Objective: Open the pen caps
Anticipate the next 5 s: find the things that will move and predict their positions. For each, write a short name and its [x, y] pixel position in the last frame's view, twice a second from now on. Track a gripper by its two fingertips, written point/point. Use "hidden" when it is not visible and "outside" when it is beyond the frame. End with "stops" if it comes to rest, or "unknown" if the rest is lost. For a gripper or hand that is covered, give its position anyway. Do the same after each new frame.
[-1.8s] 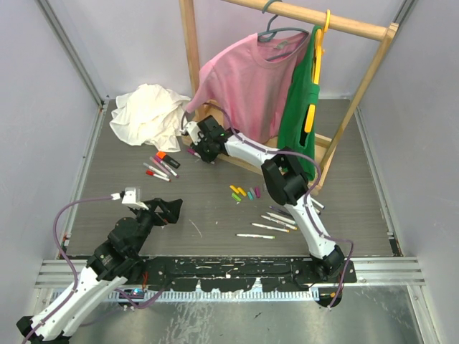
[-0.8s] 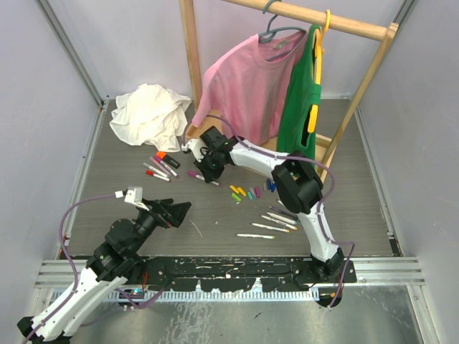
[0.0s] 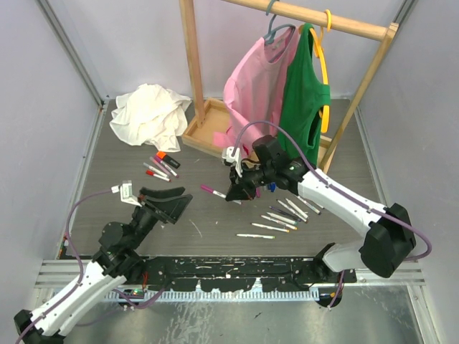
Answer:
white pen with magenta tip: [221, 195] [219, 196] [218, 196] [218, 196] [219, 196] [220, 195] [226, 207] [230, 219] [225, 233] [214, 234] [214, 228]
robot's left gripper: [184, 187]/[191, 193] [193, 186]/[200, 189] [203, 188]/[207, 188] [207, 185]/[208, 185] [210, 186]/[210, 186] [210, 184]/[211, 184] [163, 143]/[163, 143] [178, 175]/[178, 174] [180, 190]/[181, 189] [174, 193]/[175, 193] [172, 197]/[172, 197]
robot's right gripper: [226, 198]/[226, 198] [224, 199]/[224, 198] [223, 199]/[223, 198] [223, 198]/[223, 198] [221, 204]/[223, 192] [220, 201]/[220, 199] [220, 200]/[221, 198] [234, 234]/[233, 231] [225, 238]/[226, 235] [214, 238]/[215, 235] [218, 237]/[220, 235]

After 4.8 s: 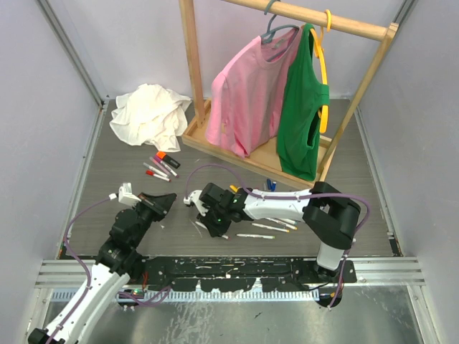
robot's left gripper: [173, 195]/[174, 195] [170, 197]/[171, 196] [171, 197]/[172, 197] [171, 197]/[172, 196] [175, 196]/[176, 196] [180, 200]/[181, 199] [195, 194]/[196, 193] [194, 200]/[197, 198] [195, 199]/[200, 195] [186, 188]/[197, 183] [161, 182]/[170, 175]
robot's right gripper: [212, 235]/[214, 232] [217, 231]/[218, 230] [217, 227]/[219, 225] [214, 227]/[219, 224] [213, 226]/[220, 220] [213, 219]/[220, 210] [222, 209]/[225, 199] stops

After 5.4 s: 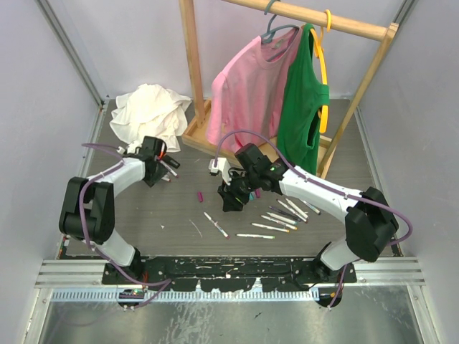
white marker with red tip: [158, 176] [158, 176] [156, 178] [163, 179] [170, 181] [182, 182] [216, 186] [230, 191] [234, 188] stops
red pen cap: hidden hidden hidden hidden hidden [178, 172] [214, 175] [229, 180] [232, 177] stops
robot's left gripper: [155, 182]/[161, 176] [155, 181]/[161, 176] [155, 183]/[161, 178] [156, 183]/[158, 181] [153, 187]/[155, 186] [183, 185]/[184, 184] [219, 192]/[220, 193] [230, 195]/[231, 196] [236, 193]/[237, 194] stops
robot's right gripper: [224, 210]/[226, 199] [224, 210]/[227, 200] [224, 209]/[227, 199] [224, 209]/[227, 199] [224, 210]/[226, 200] [229, 202]/[230, 192] [235, 194]/[235, 186] [233, 192]/[232, 183] stops

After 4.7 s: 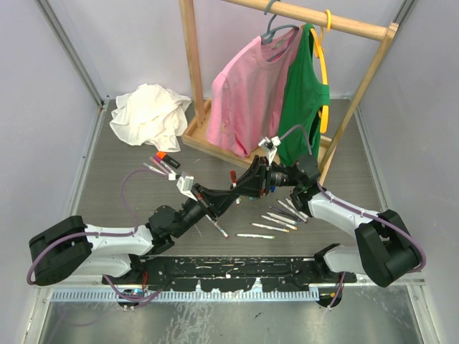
white marker with red tip: [235, 188] [235, 187] [235, 189] [234, 192] [234, 195] [234, 196] [234, 193] [227, 191] [219, 212] [205, 233] [207, 227]
red pen cap: [233, 176] [233, 176] [232, 178] [230, 182] [228, 185] [228, 185] [228, 183] [216, 171] hidden hidden [176, 206]
robot's left gripper: [236, 192]/[237, 193] [236, 191]/[237, 192] [234, 190]/[240, 195] [214, 184]/[227, 195] [220, 179]/[231, 183] [230, 184]/[233, 185] [231, 181]/[231, 181] [224, 175]/[225, 175] [168, 139]/[169, 139] [174, 191]/[175, 190] [174, 203]/[175, 202]
robot's right gripper: [231, 190]/[231, 186] [232, 188]/[231, 187] [232, 189]/[231, 188] [231, 191]/[231, 190] [230, 197]/[230, 195] [230, 198]/[230, 197] [228, 202]/[228, 198] [224, 197]/[224, 195] [217, 216]/[217, 214] [201, 235]/[203, 233] [205, 230]/[207, 229]

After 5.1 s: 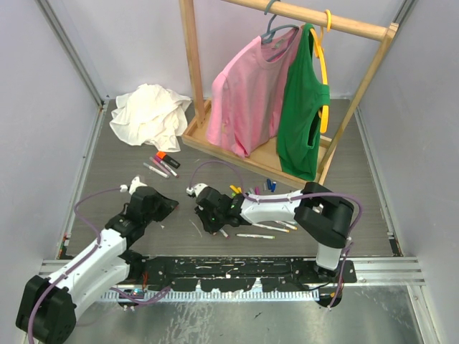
red pen cap: [176, 206] [178, 205] [180, 204] [186, 202] [190, 200] [192, 198] stops
robot's left gripper: [174, 204]/[175, 203] [174, 204]/[175, 203] [178, 204]/[179, 203] [184, 205]/[185, 204] [190, 201]/[192, 199] [186, 202]/[192, 197] [165, 186]/[185, 176] [155, 176]/[162, 170] [154, 175]/[162, 169] [154, 177]/[160, 173] [153, 178]/[157, 175]
robot's right gripper: [206, 228]/[208, 227] [203, 227]/[207, 224] [203, 230]/[208, 225] [199, 223]/[204, 216] [215, 203]/[218, 196] [216, 207]/[218, 200] [218, 208]/[220, 201] stops

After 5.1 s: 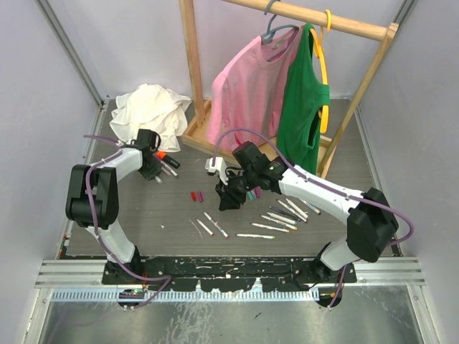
white marker with grey cap: [152, 172] [149, 182] [173, 180] [204, 185] [226, 191] [231, 189] [232, 188] [232, 189] [232, 190] [231, 192] [231, 195]
robot's left gripper: [154, 177]/[156, 176] [150, 187]/[152, 185] [172, 188]/[174, 187] [204, 187]/[206, 187] [229, 197]/[230, 199] [231, 193]/[233, 194] [233, 194]/[235, 195] [233, 194]/[235, 195] [229, 193]/[234, 197] [206, 183]/[222, 194] [213, 174]/[228, 183]
robot's right gripper: [220, 209]/[221, 202] [219, 211]/[220, 204] [221, 203]/[222, 196] [229, 191]/[230, 184] [232, 190]/[232, 183] [231, 192]/[230, 184] [229, 191]/[228, 187] [227, 192]/[227, 189] [227, 193]/[226, 191] [226, 194]/[226, 191] [227, 199]/[226, 197]

